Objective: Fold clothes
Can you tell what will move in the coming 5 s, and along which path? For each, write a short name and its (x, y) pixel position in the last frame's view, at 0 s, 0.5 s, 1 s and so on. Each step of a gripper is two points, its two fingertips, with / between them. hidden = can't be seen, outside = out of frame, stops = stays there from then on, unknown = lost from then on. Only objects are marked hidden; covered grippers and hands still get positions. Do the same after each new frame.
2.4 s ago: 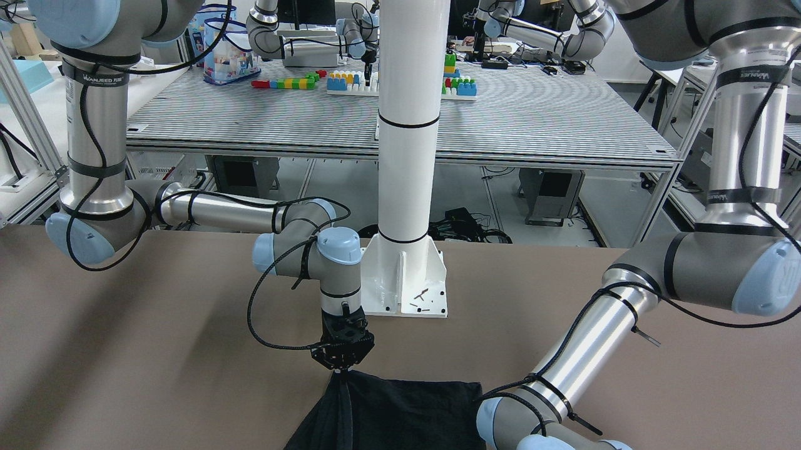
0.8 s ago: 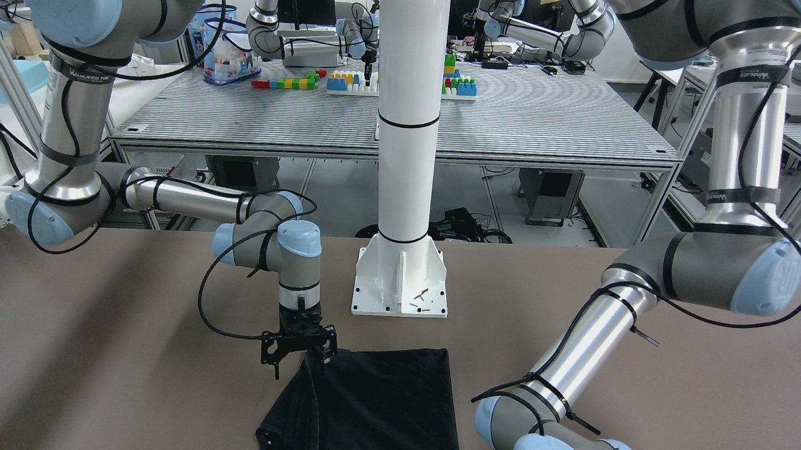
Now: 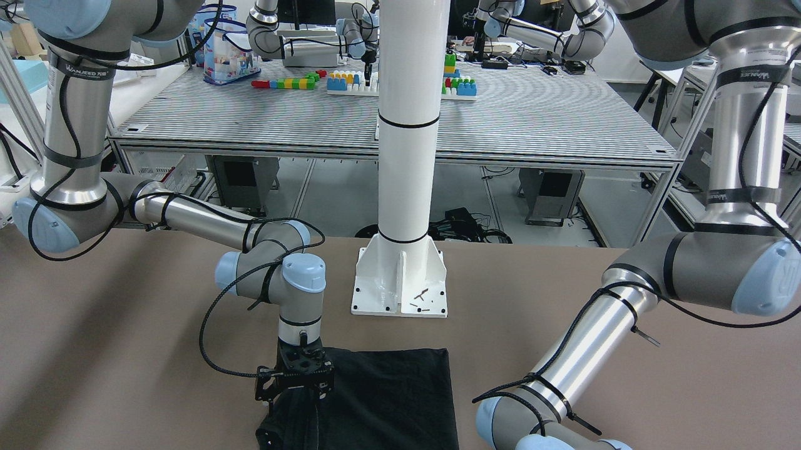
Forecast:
left gripper: (270, 408)/(318, 401) (235, 428)/(289, 419) outside outside outside outside outside outside outside (307, 349)/(330, 350) (308, 351)/(329, 352)

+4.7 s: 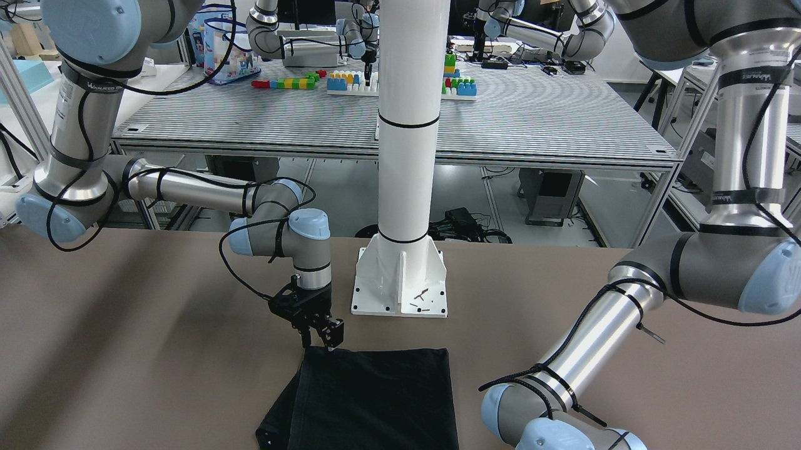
left gripper: (307, 349)/(330, 350) (308, 352)/(328, 354) (311, 355)/(326, 356) (315, 358)/(323, 357) (320, 352)/(325, 350) (324, 341)/(329, 340) (327, 334)/(332, 333) stops

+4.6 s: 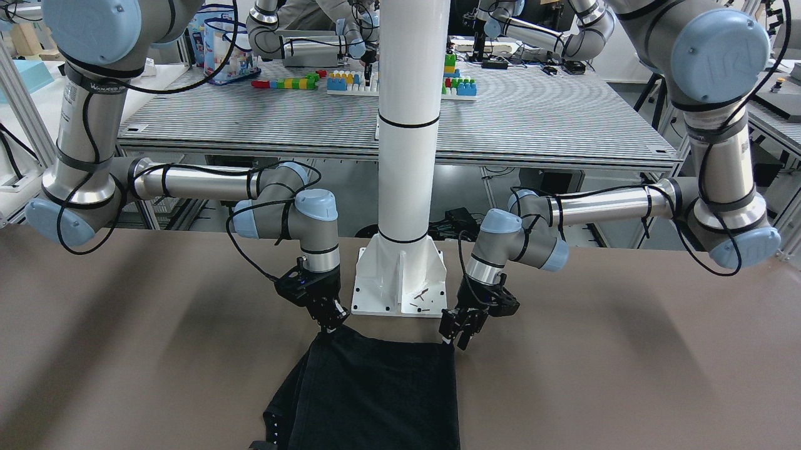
black garment: (369, 396) (370, 394) (370, 392) (368, 393) (348, 419) (329, 445) hidden hidden hidden hidden hidden
right gripper: (447, 344)/(461, 347) (448, 338)/(458, 341) (449, 332)/(456, 335) (451, 328)/(454, 330) outside outside outside outside outside outside outside

